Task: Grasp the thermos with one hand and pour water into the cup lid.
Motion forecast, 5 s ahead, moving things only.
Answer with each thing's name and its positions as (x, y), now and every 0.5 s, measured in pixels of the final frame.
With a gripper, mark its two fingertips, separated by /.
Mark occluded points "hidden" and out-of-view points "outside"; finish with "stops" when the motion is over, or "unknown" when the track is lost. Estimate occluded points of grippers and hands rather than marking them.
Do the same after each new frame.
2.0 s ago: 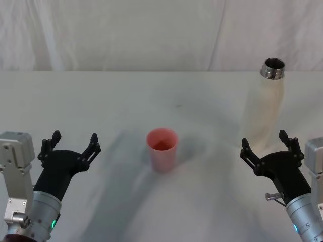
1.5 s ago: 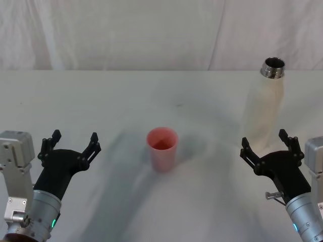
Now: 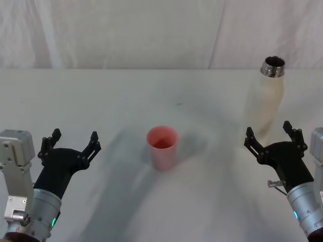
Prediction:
cream thermos with steel neck: (262, 107) (262, 107) (262, 107) (262, 107) (263, 106) (264, 105) (264, 104) (264, 104) (263, 99) (261, 91) (259, 84)
robot's right gripper: (248, 126)/(284, 121) (249, 121)/(284, 117) (247, 117)/(281, 113) (245, 112)/(279, 108) (246, 106)/(279, 103) (245, 101)/(278, 98) (245, 101)/(277, 98) (246, 101)/(277, 98) (246, 101)/(277, 98) (244, 96)/(276, 92) (239, 84)/(271, 75)

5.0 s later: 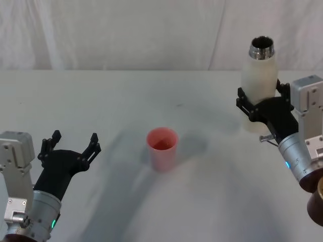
cream thermos with steel neck: (259, 84) (256, 74) (246, 70) (233, 73) (224, 81) (218, 90) (216, 98) (215, 101) stops
robot's right gripper: (239, 84)/(271, 75) (235, 79)/(268, 63) (227, 77)/(259, 55) (211, 85)/(237, 57) (203, 94)/(224, 65) (199, 106)/(215, 78) (199, 112)/(212, 84) (198, 114)/(208, 88) (199, 116)/(208, 89) (197, 121)/(203, 95) (197, 119)/(203, 93)

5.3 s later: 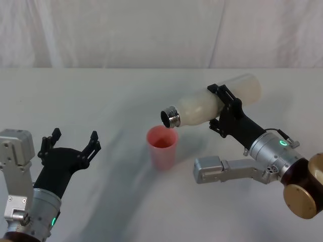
cream thermos with steel neck: (213, 101) (213, 101) (213, 100) (214, 100) (214, 99) (214, 97) stops
robot's right gripper: (199, 118)/(204, 92) (199, 117)/(204, 92) (199, 117)/(203, 92) (200, 115)/(204, 89) (200, 113)/(204, 88) (200, 111)/(204, 86) stops

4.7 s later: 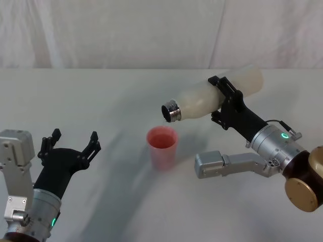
cream thermos with steel neck: (215, 94) (212, 96) (213, 95) (216, 89) (222, 83) (235, 82) (256, 82) (273, 84) (277, 92) (272, 98) (270, 101)
robot's right gripper: (200, 109)/(205, 84) (198, 110)/(205, 83) (198, 109)/(205, 83) (199, 101)/(213, 73) (202, 96)/(224, 69) (217, 93)/(244, 71) (237, 87)/(269, 72) (255, 84)/(287, 76) (258, 89)/(290, 84) (254, 94)/(285, 89) (252, 99)/(283, 94)

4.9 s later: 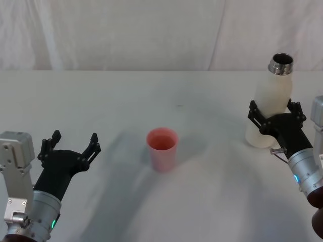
robot's right gripper: (252, 98)/(283, 93) (251, 99)/(283, 94) (251, 99)/(282, 95) (251, 99)/(282, 95) (250, 100)/(283, 95) (250, 100)/(283, 95) (251, 101)/(283, 96) (251, 103)/(284, 99) (252, 106)/(285, 101) (255, 110)/(288, 105) (259, 113)/(293, 108)

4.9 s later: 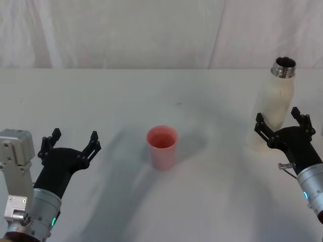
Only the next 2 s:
robot's right gripper: (259, 113)/(292, 108) (260, 122)/(294, 116) (242, 140)/(276, 131) (231, 141)/(265, 132) (232, 141)/(265, 132)

